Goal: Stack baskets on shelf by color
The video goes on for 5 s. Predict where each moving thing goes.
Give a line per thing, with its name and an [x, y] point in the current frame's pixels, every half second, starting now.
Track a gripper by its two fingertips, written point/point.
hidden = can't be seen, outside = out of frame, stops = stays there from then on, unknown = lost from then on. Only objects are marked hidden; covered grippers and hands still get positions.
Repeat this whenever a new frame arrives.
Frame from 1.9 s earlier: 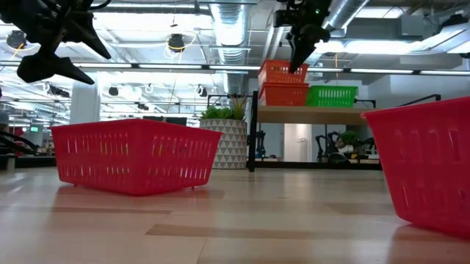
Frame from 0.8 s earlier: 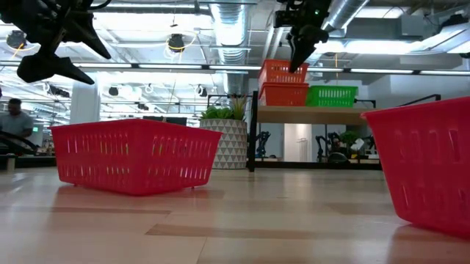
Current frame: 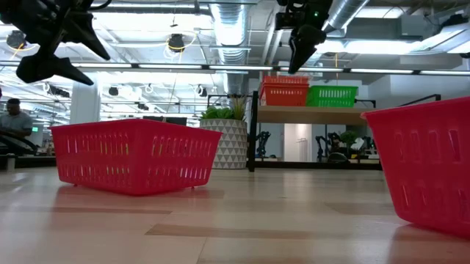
green plastic basket: hidden hidden hidden hidden hidden hidden hidden hidden hidden [345, 4] [333, 29]
robot's right gripper: [291, 73]/[289, 73] [304, 28]/[307, 36] outside outside outside outside outside outside outside outside [332, 26]/[331, 26]

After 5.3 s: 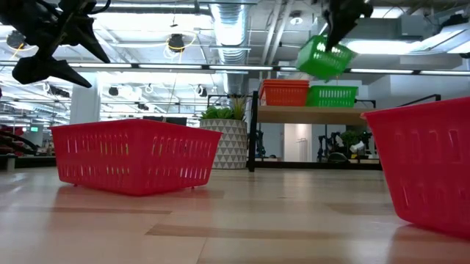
green plastic basket: [325, 58] [327, 66] [330, 75] [330, 76] [329, 76] [330, 79] [332, 91] [331, 95] stops
robot's right gripper: [327, 51]/[326, 51] [328, 72]/[328, 72] [334, 74]/[334, 74] [331, 74]/[330, 74] [331, 74]/[330, 74] [328, 74]/[326, 74] [335, 87]/[332, 87] [317, 51]/[316, 51] outside/[240, 0] [170, 75]/[169, 76] [148, 124]/[146, 119]

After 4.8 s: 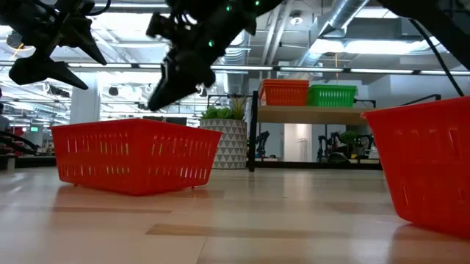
green plastic basket: [134, 158] [134, 158] [135, 158] [199, 116] [263, 74] [327, 32] [324, 65] [327, 77] [327, 83] stops
robot's right gripper: [155, 108]/[153, 104] [153, 149]/[150, 143] [162, 155]/[162, 155] [186, 69]/[186, 69] [293, 11]/[293, 11] [334, 29]/[334, 29] [329, 72]/[329, 72] [338, 75]/[337, 75] [337, 84]/[336, 84] [336, 83]/[335, 83] [340, 84]/[339, 84]

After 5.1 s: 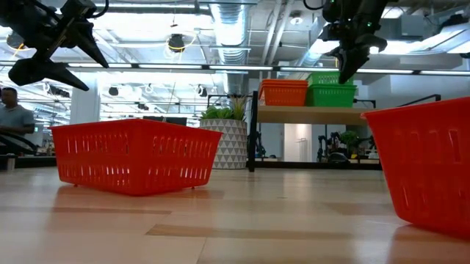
red plastic basket: hidden hidden hidden hidden hidden hidden hidden [430, 158] [391, 145] [347, 140] [336, 160]
red plastic basket: [429, 165] [429, 165] [429, 165] [429, 165] [429, 165] [429, 165] [429, 165] [429, 165] [451, 155] [455, 153] [455, 153]
robot's right gripper: [340, 84]/[338, 84] [339, 79]/[335, 80] [361, 37]/[363, 46] [453, 15]/[461, 33] outside outside outside outside outside [417, 125]/[405, 127] [443, 133]/[391, 134]

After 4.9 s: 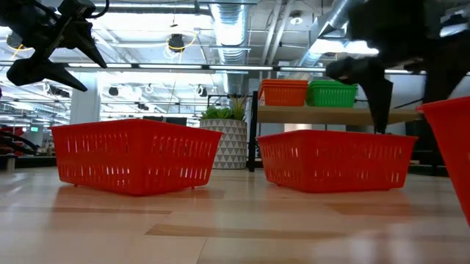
red plastic basket: [336, 160] [336, 160] [334, 160] [324, 159] [345, 137] [355, 72] [346, 20] [361, 23] [376, 45] [379, 65] [381, 83]
robot's right gripper: [425, 129]/[381, 131] [411, 136]/[369, 133] [397, 148]/[358, 143] [385, 146]/[375, 145] [395, 133]/[394, 133] [406, 12]/[406, 12] outside outside [388, 20]/[388, 20] [388, 44]/[388, 44] [383, 63]/[383, 63]

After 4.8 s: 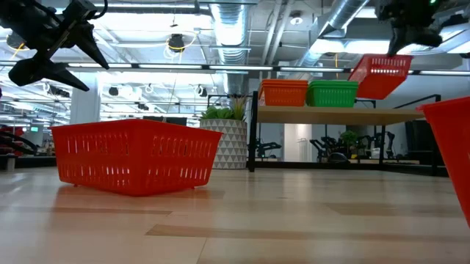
red plastic basket: [380, 76] [383, 93] [382, 95] [384, 97] stops
robot's right gripper: [388, 56]/[388, 56] [387, 79]/[387, 79] [386, 83]/[385, 83] [394, 88]/[393, 87] [392, 90]/[388, 87] [386, 71]/[382, 65] [381, 21]/[377, 35] outside outside outside outside

